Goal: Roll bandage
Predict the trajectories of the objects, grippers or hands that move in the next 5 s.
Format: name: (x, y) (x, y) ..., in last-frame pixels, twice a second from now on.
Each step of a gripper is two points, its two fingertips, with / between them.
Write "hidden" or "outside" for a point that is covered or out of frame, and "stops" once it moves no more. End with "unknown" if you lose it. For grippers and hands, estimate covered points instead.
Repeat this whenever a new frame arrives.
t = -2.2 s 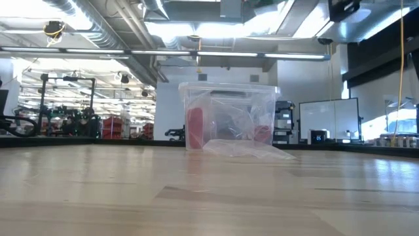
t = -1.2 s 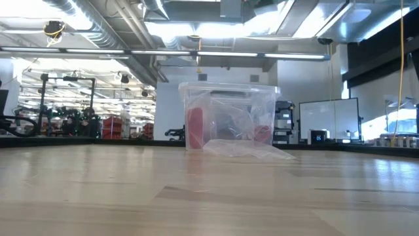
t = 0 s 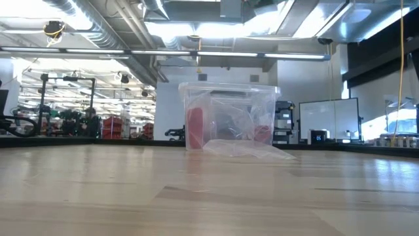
green bandage roll: hidden (297, 19) (295, 93) (294, 146) (296, 148) (297, 149) (297, 150) (296, 149) (296, 149) (301, 151) (311, 152)
robot's left gripper: outside (274, 5)/(275, 4) (274, 109)/(276, 110) (267, 149)/(268, 150) (265, 151)/(266, 152) (264, 153)/(265, 154) (264, 154)/(265, 155) (250, 132)/(256, 140) (269, 116)/(277, 116) (279, 132)/(287, 133) (286, 128)/(294, 128)
robot's right gripper: outside (281, 2)/(280, 18) (274, 104)/(276, 106) (270, 122)/(271, 122) (273, 109)/(270, 112) (305, 118)/(293, 110) (307, 142)/(293, 135) (313, 148)/(298, 140) (311, 147)/(297, 139) (308, 117)/(293, 113) (303, 142)/(290, 132)

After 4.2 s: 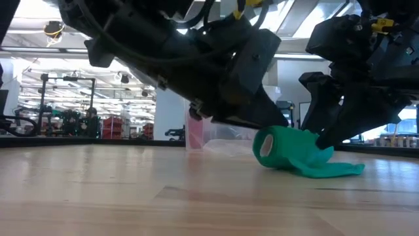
green bandage roll: (296, 150) (305, 151) (315, 153) (327, 153) (344, 153) (361, 153) (371, 153) (371, 153) (370, 154) stops
robot's left gripper: (275, 131)/(283, 131) (281, 131)/(290, 132) (306, 92)/(316, 90) (301, 144)/(311, 145) (306, 120)/(316, 120) (291, 124)/(300, 125) (264, 66)/(270, 64) (213, 143)/(216, 146) (211, 101)/(213, 99) (188, 127)/(197, 122) (194, 170)/(199, 171)
robot's right gripper: (311, 147)/(297, 138) (298, 116)/(285, 110) (332, 153)/(311, 141) (335, 112)/(312, 104) (338, 151)/(316, 138) (405, 138)/(362, 124) (388, 100)/(357, 94) (261, 130)/(261, 125) (286, 166)/(281, 161) (269, 154)/(266, 149) (262, 167)/(259, 161)

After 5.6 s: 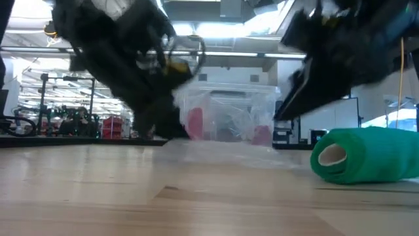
clear plastic zip bag: (226, 155) (236, 113) (236, 110) (241, 106) (246, 102) (239, 96) (237, 94) (238, 95) (251, 99) (262, 99) (270, 96)
robot's left gripper: (195, 146)/(195, 146) (206, 68)/(206, 68) (206, 66)/(206, 66) (208, 63)/(208, 63) (214, 42)/(215, 41) (255, 42)/(262, 31) (271, 46)/(277, 36) (274, 40)/(276, 38) (268, 49)/(270, 47) (255, 66)/(256, 65) (249, 73)/(250, 73)
robot's right gripper: (276, 124)/(272, 123) (302, 80)/(300, 84) (295, 68)/(290, 81) (277, 64)/(274, 74) (267, 68)/(267, 68) (259, 57)/(259, 57) (258, 58)/(258, 58) (258, 57)/(258, 57) (259, 56)/(259, 56) (259, 55)/(259, 55) (261, 46)/(261, 46)

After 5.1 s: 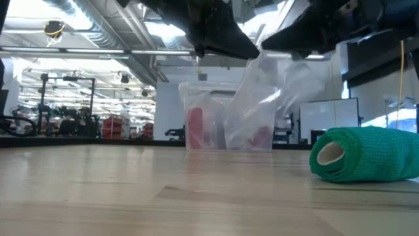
clear plastic zip bag: (271, 95) (291, 46) (314, 73) (288, 84) (276, 87) (274, 85) (271, 85) (272, 85) (273, 85) (274, 84) (278, 77)
robot's left gripper: (249, 73)/(250, 72) (233, 90)/(233, 90) (218, 73)/(218, 73) (228, 47)/(233, 39) (237, 57)/(238, 50) (246, 52)/(248, 45) (245, 54)/(248, 48) (231, 64)/(232, 61) (231, 62)/(232, 59) (233, 60)/(235, 57) (243, 52)/(246, 48)
robot's right gripper: (264, 38)/(264, 38) outside (294, 22)/(294, 22) (275, 31)/(275, 31) (269, 28)/(269, 28) (270, 28)/(270, 28) (270, 28)/(270, 28) (270, 28)/(270, 28) (270, 28)/(270, 28) (269, 27)/(269, 27) (267, 12)/(267, 12)

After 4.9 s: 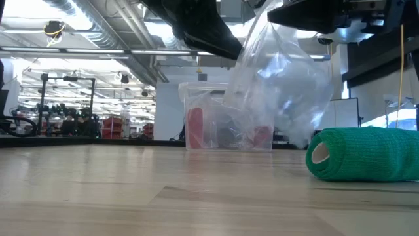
clear plastic zip bag: (278, 79) (280, 72) (274, 73) (256, 81) (241, 89) (231, 97) (219, 97) (221, 97) (220, 105) (209, 112) (197, 119)
robot's left gripper: (238, 57)/(241, 54) (251, 44)/(254, 35) (249, 55)/(251, 53) (217, 54)/(217, 54) (219, 64)/(219, 64) (217, 66)/(217, 66) (216, 65)/(216, 65) (216, 65)/(216, 65) (206, 73)/(207, 73) (186, 60)/(187, 60) (181, 96)/(181, 96)
robot's right gripper: (268, 18)/(268, 18) (267, 13)/(267, 13) (266, 12)/(266, 12) (274, 35)/(271, 33) (229, 3)/outside (219, 59)/(214, 49) (222, 64)/(221, 62) (223, 70)/(216, 58) (230, 77)/(230, 76) (211, 83)/(211, 83) (208, 138)/(208, 138)

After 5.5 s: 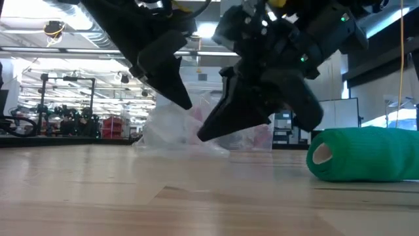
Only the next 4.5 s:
green bandage roll: (368, 154) (368, 154) (368, 154) (368, 154) (368, 154) (352, 129) (312, 68) (272, 7) hidden (245, 3)
clear plastic zip bag: (185, 126) (190, 127) (194, 124) (199, 119) (200, 118) (204, 115) (214, 107) (224, 98) (254, 63) (251, 47)
robot's left gripper: (189, 107)/(189, 107) (195, 101)/(195, 101) (194, 99)/(194, 99) (193, 99)/(193, 99) (192, 100)/(192, 100) (192, 100)/(192, 100) (192, 101)/(192, 101) (212, 74)/(212, 74) (235, 17)/(235, 17) (239, 11)/(239, 11)
robot's right gripper: (201, 137)/(201, 137) (201, 141)/(201, 140) (200, 139)/(200, 136) (199, 106)/(199, 102) (324, 77)/(296, 83) (357, 136)/(309, 128) (340, 165)/(311, 156) outside outside outside

